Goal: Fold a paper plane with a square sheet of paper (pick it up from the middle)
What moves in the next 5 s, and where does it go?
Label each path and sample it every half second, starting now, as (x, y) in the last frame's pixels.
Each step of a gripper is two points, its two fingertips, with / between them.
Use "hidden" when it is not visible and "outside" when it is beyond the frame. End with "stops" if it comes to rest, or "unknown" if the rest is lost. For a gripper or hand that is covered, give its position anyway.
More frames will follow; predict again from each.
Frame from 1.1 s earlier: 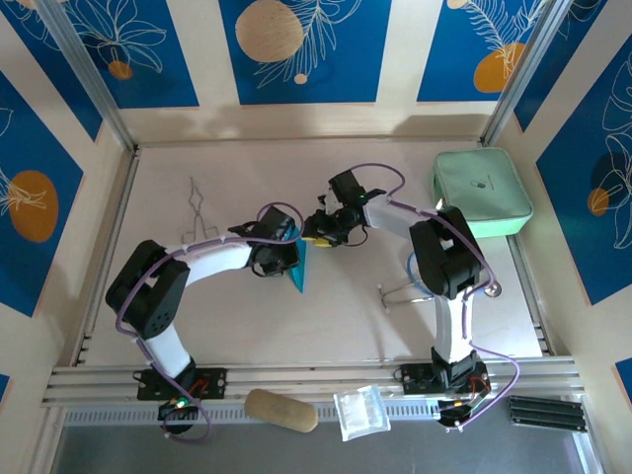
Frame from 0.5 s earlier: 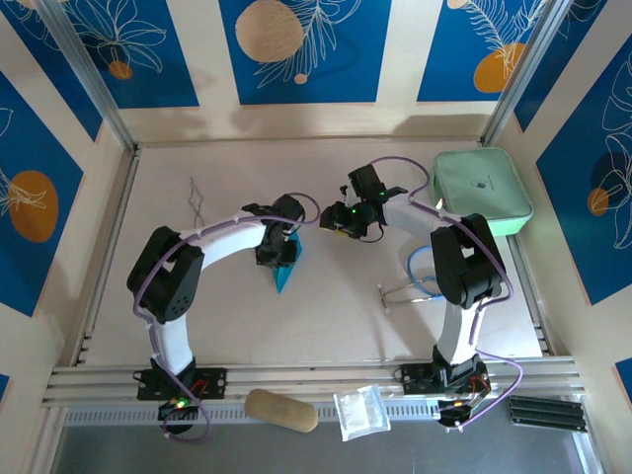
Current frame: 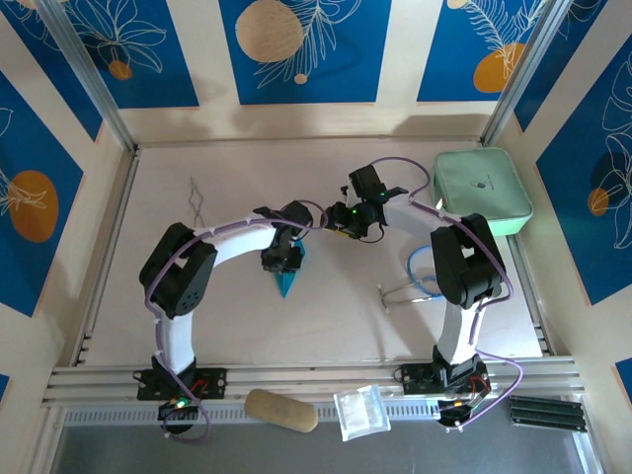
blue paper plane: (288, 262) (290, 261) (293, 231) (296, 201) (297, 197) stops
robot's left gripper: (283, 271)/(289, 271) (289, 269)/(289, 269) (285, 223)/(286, 223) (295, 205)/(295, 205) (294, 210)/(299, 210) (293, 209)/(301, 209) (289, 209)/(301, 208) (289, 204)/(302, 203) (272, 184)/(290, 182) (186, 215)/(223, 204) (160, 243)/(195, 234)
robot's right gripper: (325, 227)/(338, 232) (326, 226)/(339, 231) (342, 208)/(364, 216) (346, 208)/(369, 216) (343, 209)/(366, 217) (342, 211)/(365, 219) (342, 211)/(365, 219) (342, 211)/(365, 219) (346, 205)/(371, 213) (384, 190)/(419, 195) (415, 216)/(449, 222)

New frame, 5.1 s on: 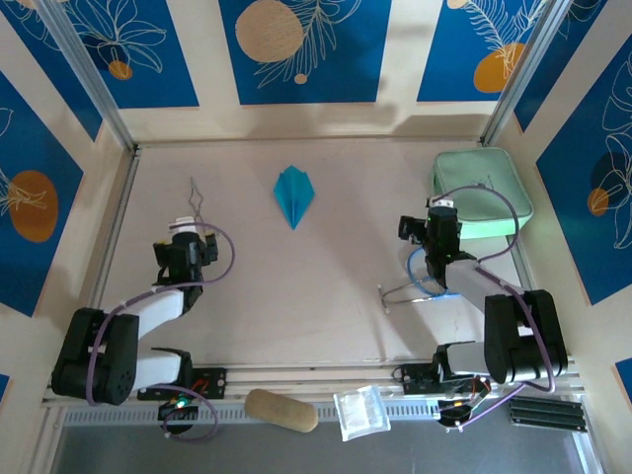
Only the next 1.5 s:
robot's left gripper: (166, 242)/(202, 236) (183, 227)/(217, 228) stops
robot's right gripper: (412, 220)/(446, 224) (404, 223)/(437, 223) (399, 220)/(430, 219) (399, 221)/(430, 219)

